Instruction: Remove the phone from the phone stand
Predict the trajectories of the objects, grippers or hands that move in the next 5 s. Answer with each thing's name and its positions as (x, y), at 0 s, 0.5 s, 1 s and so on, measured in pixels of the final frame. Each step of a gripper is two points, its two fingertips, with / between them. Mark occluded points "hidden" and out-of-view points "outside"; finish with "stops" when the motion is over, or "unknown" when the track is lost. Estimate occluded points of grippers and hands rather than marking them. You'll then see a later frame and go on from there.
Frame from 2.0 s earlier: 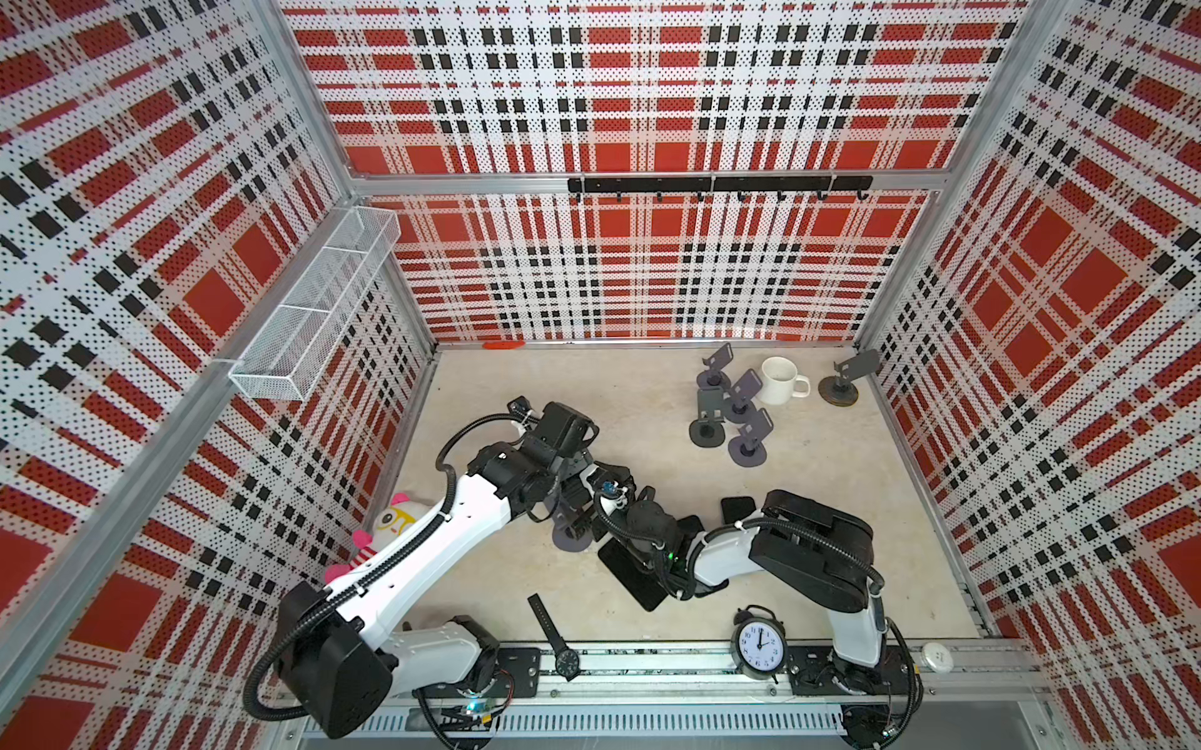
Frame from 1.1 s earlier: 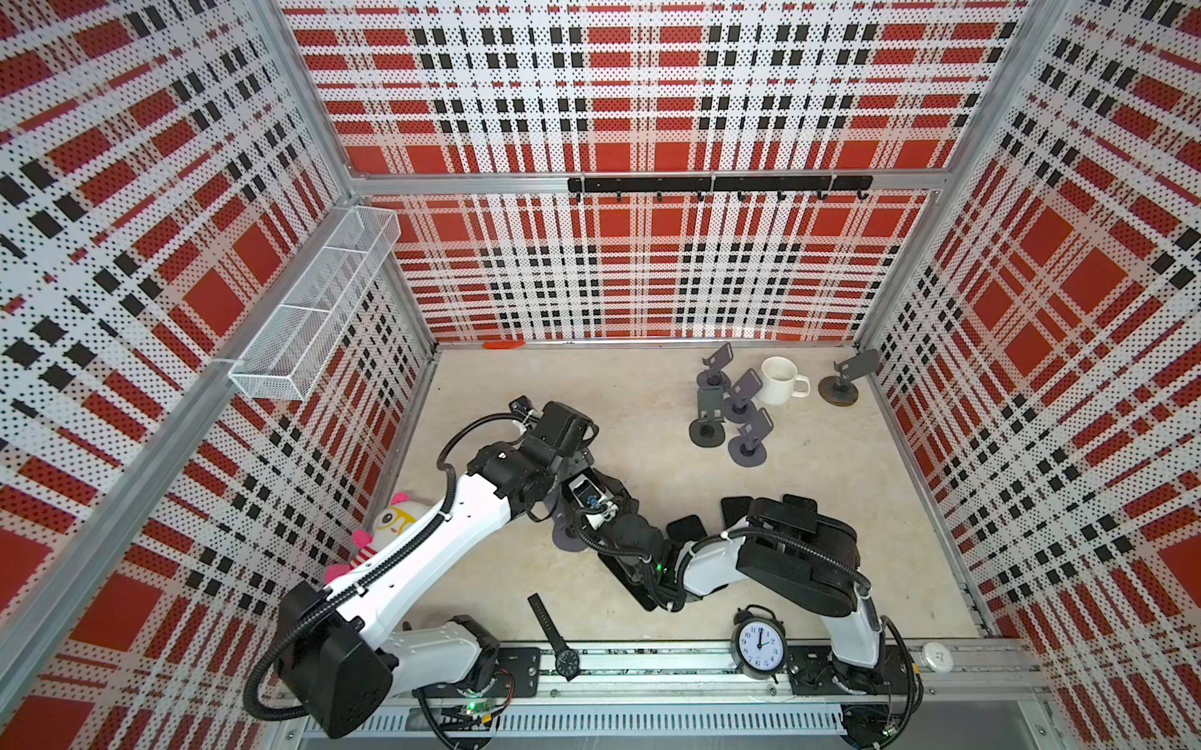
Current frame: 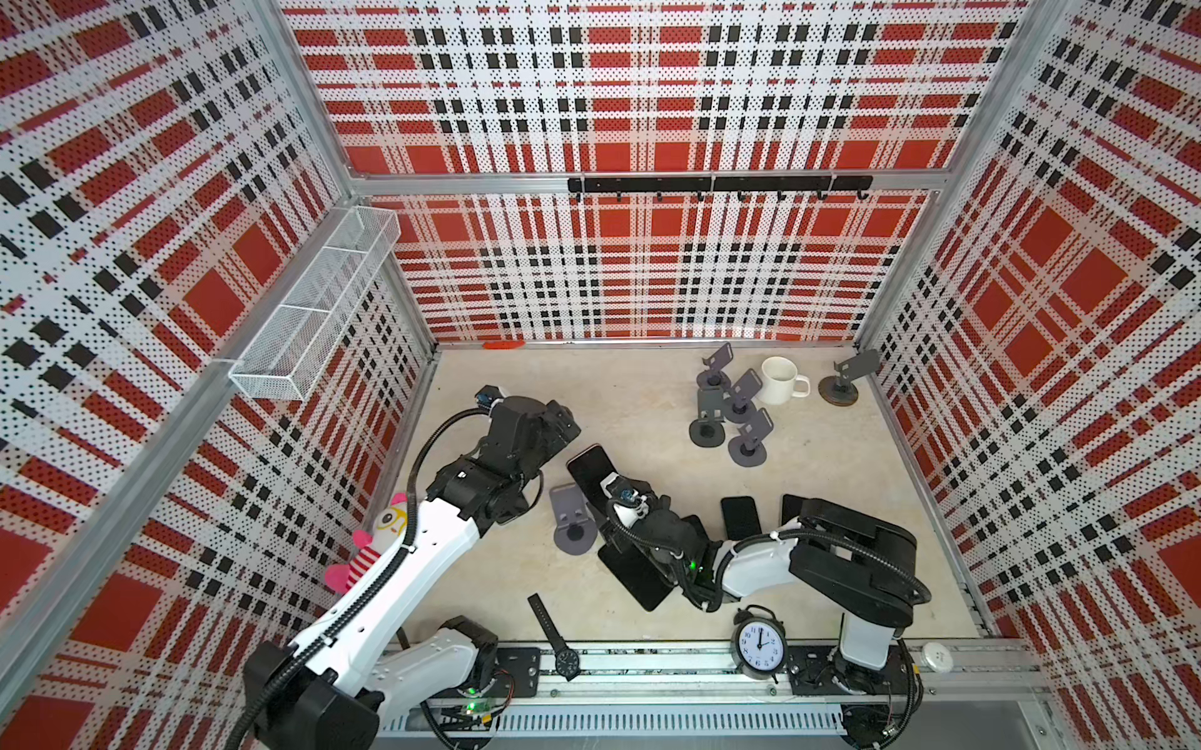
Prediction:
black smartphone: (597, 476) (632, 454) (655, 448) (669, 451) (678, 458) stops
robot's left gripper: (531, 444)/(568, 412) (484, 447)/(519, 411) (467, 453)/(499, 415) (466, 452)/(498, 415) (470, 455)/(501, 419) stops
robot's right gripper: (590, 503)/(618, 478) (621, 482)/(649, 465) (646, 473)/(675, 462) (666, 472)/(694, 463) (674, 480)/(703, 471) (676, 480)/(705, 471) (678, 479)/(707, 469) stops

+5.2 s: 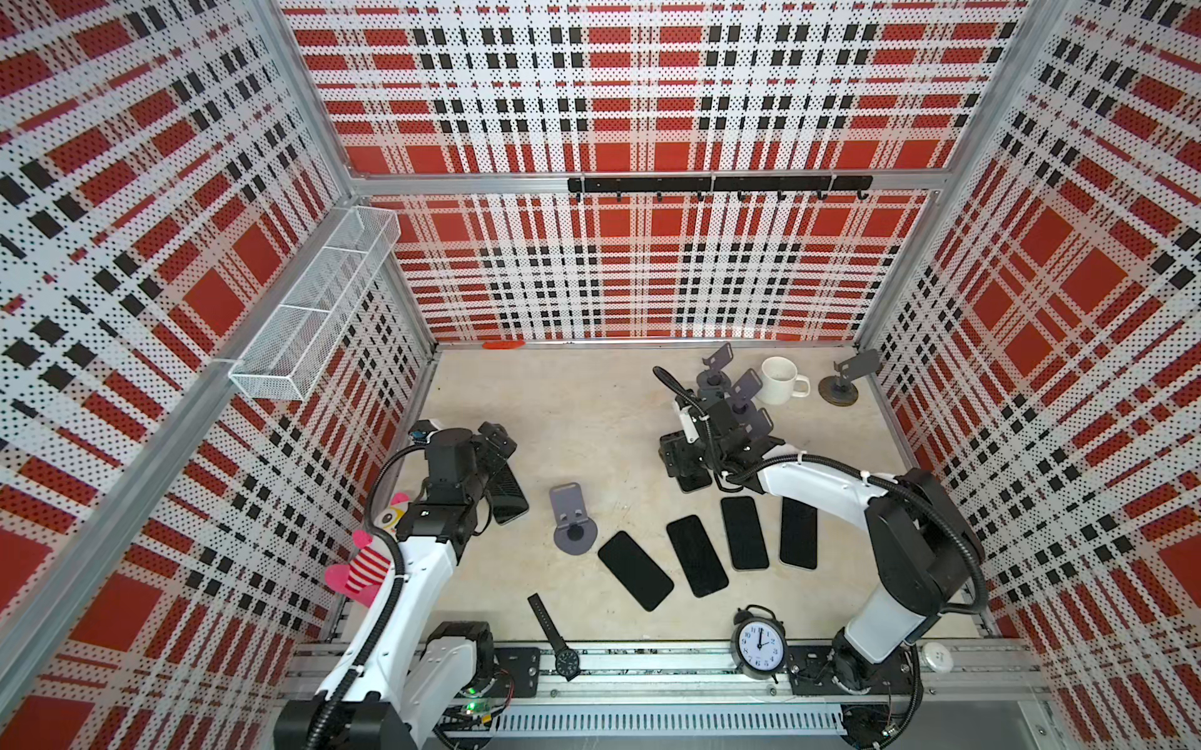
grey phone stand: (572, 519) (572, 519) (572, 519) (571, 519) (602, 469) (653, 399) (666, 385) stops
robot's left gripper: (469, 463)/(501, 428) (457, 476)/(488, 440) (458, 479)/(489, 442) (458, 480)/(489, 444) (460, 479)/(490, 443) (470, 482)/(497, 446) (480, 478)/(507, 443) (482, 480)/(509, 445) (485, 479)/(513, 445) (492, 444)/(528, 415) (521, 417)/(571, 404)
robot's right gripper: (659, 454)/(696, 440) (593, 484)/(614, 460) (567, 510)/(581, 489) (563, 496)/(564, 494) (596, 446)/(597, 445) (659, 362)/(660, 362) (670, 359)/(671, 359) (670, 362)/(679, 362) (667, 360)/(684, 361) (679, 346)/(720, 347) (762, 395)/(812, 400)

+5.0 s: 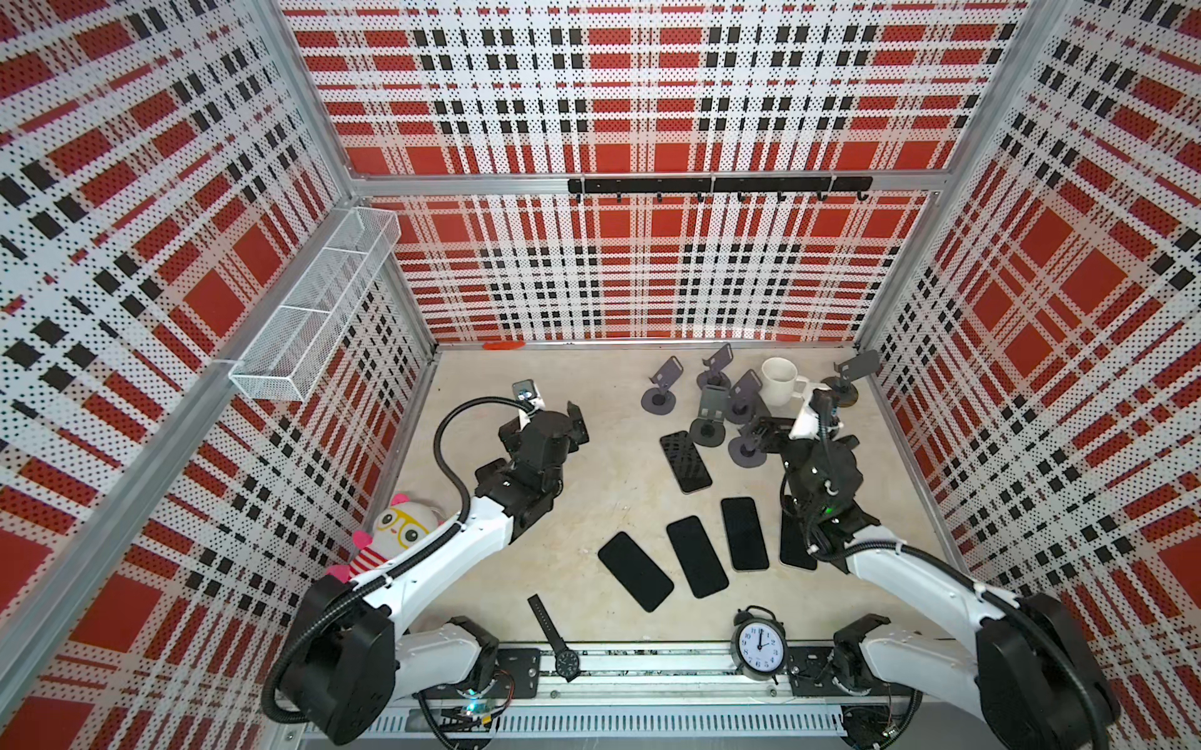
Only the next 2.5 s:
robot's left gripper: (520, 418)/(569, 404) (462, 436)/(512, 423) (469, 446)/(518, 442) (466, 439)/(513, 434) stops
robot's right gripper: (756, 392)/(806, 396) (819, 457)/(873, 471) (792, 433)/(842, 437) (791, 436)/(839, 442) (784, 434)/(829, 433) (778, 436)/(822, 432)

